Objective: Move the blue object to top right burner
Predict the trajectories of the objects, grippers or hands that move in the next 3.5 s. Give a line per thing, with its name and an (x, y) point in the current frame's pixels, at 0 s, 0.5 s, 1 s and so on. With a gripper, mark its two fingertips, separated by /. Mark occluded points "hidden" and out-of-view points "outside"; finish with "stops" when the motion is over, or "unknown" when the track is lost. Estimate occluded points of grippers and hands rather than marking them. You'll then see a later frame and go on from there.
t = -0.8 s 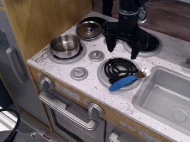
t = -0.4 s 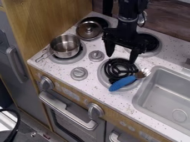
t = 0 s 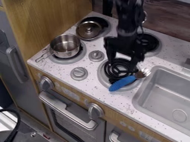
blue-handled fork: (129, 80) (129, 80) (129, 80) (128, 79) (136, 64) (146, 46) (145, 44) (143, 46)
black robot gripper: (111, 64)/(131, 71) (116, 72)/(134, 82) (121, 76)/(135, 86) (125, 76)/(133, 83) (134, 62)/(141, 67) (145, 44)/(152, 48) (144, 42)/(150, 47) (141, 44)/(147, 49)

